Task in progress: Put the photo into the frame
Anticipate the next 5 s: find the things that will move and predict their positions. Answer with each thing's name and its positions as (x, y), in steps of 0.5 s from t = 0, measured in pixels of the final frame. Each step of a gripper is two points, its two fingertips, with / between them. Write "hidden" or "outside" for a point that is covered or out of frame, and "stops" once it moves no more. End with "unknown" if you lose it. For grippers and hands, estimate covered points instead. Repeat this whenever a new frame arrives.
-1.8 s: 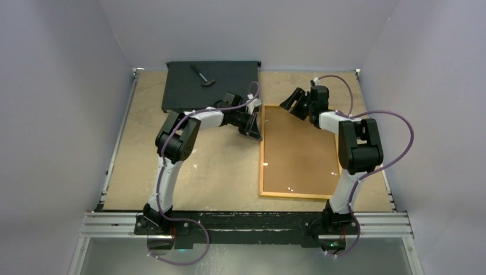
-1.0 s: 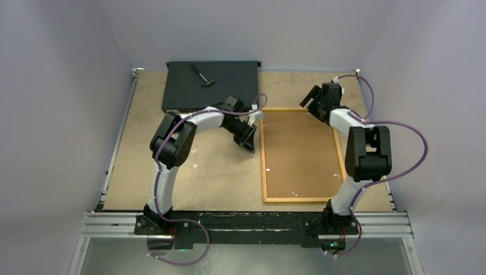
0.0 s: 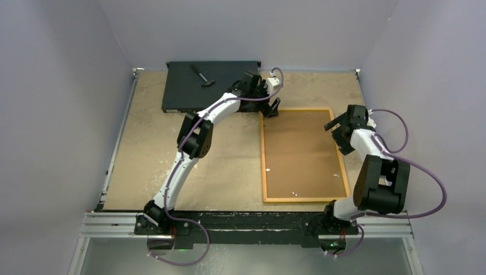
wooden picture frame: (301, 154) (301, 154) (307, 152) (308, 150) (308, 147) (307, 145) (296, 150) (293, 151) (291, 154) stops
robot's left gripper: (269, 101)/(278, 114) (270, 100)/(279, 112) (270, 100)/(278, 112) (269, 110)/(273, 118) (261, 120)/(264, 126) (250, 137)/(253, 143) (236, 150)/(239, 156) (239, 133)/(244, 137) (240, 142)/(242, 144) (230, 162)/(233, 165) (233, 156)/(235, 158)
robot's right gripper: (328, 131)/(340, 148) (324, 138)/(335, 153) (331, 134)/(340, 148) (332, 120)/(340, 132) (325, 110)/(333, 121) (304, 101)/(313, 110) (287, 111)/(298, 120) (272, 126)/(285, 133) (265, 124)/(275, 130) (248, 124)/(257, 128) (270, 93)/(280, 99)

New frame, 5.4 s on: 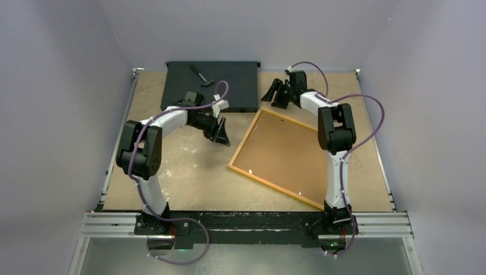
wooden picture frame: (291, 157) (291, 157) (295, 158) (298, 159) (299, 158) (299, 156) (299, 155) (300, 161) stops
robot's left gripper: (225, 140)/(230, 144) (223, 134)/(228, 138) (240, 150)/(243, 153) (240, 154)/(242, 156) (235, 163)/(238, 166) (232, 150)/(234, 153) (226, 145)/(229, 148) (227, 142)/(231, 146) (241, 146)/(247, 150) (248, 145)/(251, 146) (249, 146)/(251, 146)
robot's right gripper: (263, 100)/(272, 104) (267, 109)/(275, 112) (280, 112)/(295, 121) (315, 129)/(327, 145) (304, 114)/(318, 127) (290, 91)/(302, 101) (264, 107)/(273, 112) (257, 117)/(268, 122) (265, 112)/(278, 118) (265, 134)/(273, 140) (253, 140)/(260, 145)

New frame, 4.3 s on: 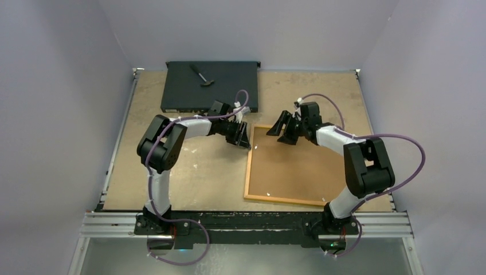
robot's left gripper: (247, 146)/(251, 147) (249, 146)/(251, 146) (249, 146)/(251, 146) (249, 146)/(251, 146) (249, 146)/(250, 146) (249, 146)/(250, 146) (248, 146)/(249, 146) (240, 144)/(242, 144) (253, 117)/(260, 123) (262, 123)/(267, 131) (258, 130)/(259, 132)
robot's right gripper: (268, 133)/(277, 139) (257, 138)/(264, 144) (251, 141)/(258, 146) (250, 141)/(256, 145) (249, 141)/(254, 145) (249, 141)/(254, 144) (246, 142)/(251, 145) (255, 120)/(266, 126) (302, 114)/(315, 127) (316, 123)/(328, 139) (312, 124)/(323, 138)

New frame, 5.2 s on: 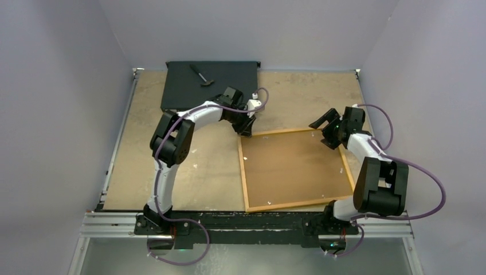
wooden picture frame: (294, 166) (276, 156) (281, 155) (281, 155) (287, 157) (291, 159) (293, 162) (293, 163) (293, 163) (291, 161) (288, 158)
robot's left gripper: (249, 133)/(250, 135) (224, 136)/(226, 138) (229, 138)/(231, 140) (230, 138)/(231, 140) (233, 144)/(235, 146) (238, 158)/(239, 159) (239, 163)/(241, 165) (236, 137)/(239, 140) (234, 141)/(237, 144) (230, 138)/(234, 140) (231, 143)/(234, 145)
robot's right gripper: (311, 126)/(321, 139) (310, 125)/(321, 139) (308, 137)/(321, 150) (309, 158)/(325, 172) (312, 156)/(327, 171) (321, 150)/(337, 166) (314, 152)/(329, 168) (313, 148)/(328, 164) (313, 167)/(329, 183) (304, 167)/(321, 181) (301, 146)/(316, 161)

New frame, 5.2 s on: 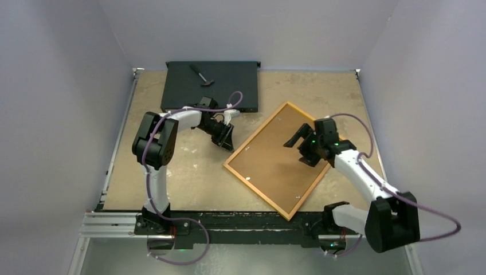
robot's right gripper: (285, 145)/(299, 158) (248, 140)/(260, 150) (239, 137)/(251, 147) (238, 137)/(249, 147) (237, 137)/(248, 147) (236, 136)/(246, 146) (236, 139)/(247, 149) (236, 138)/(247, 148) (235, 137)/(246, 147) (237, 133)/(249, 145) (291, 104)/(304, 119)

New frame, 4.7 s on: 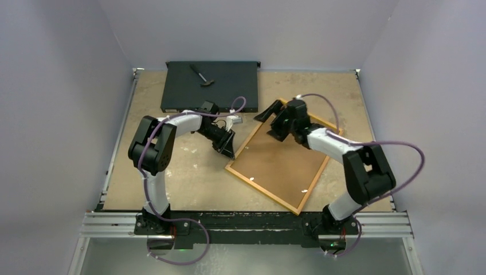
wooden picture frame: (286, 153) (286, 153) (286, 153) (296, 147) (306, 143) stops
robot's left gripper: (233, 156)/(235, 158) (227, 158)/(228, 160) (224, 161)/(225, 163) (242, 166)/(243, 168) (270, 160)/(271, 162) (227, 117)/(230, 121) (193, 107)/(198, 110) stops
robot's right gripper: (256, 118)/(268, 132) (299, 112)/(314, 127) (328, 131)/(339, 148) (327, 116)/(337, 133) (332, 99)/(344, 116) (270, 111)/(287, 117) (264, 127)/(274, 128) (265, 129)/(270, 129) (267, 129)/(267, 129) (261, 134)/(277, 131) (266, 136)/(270, 135)

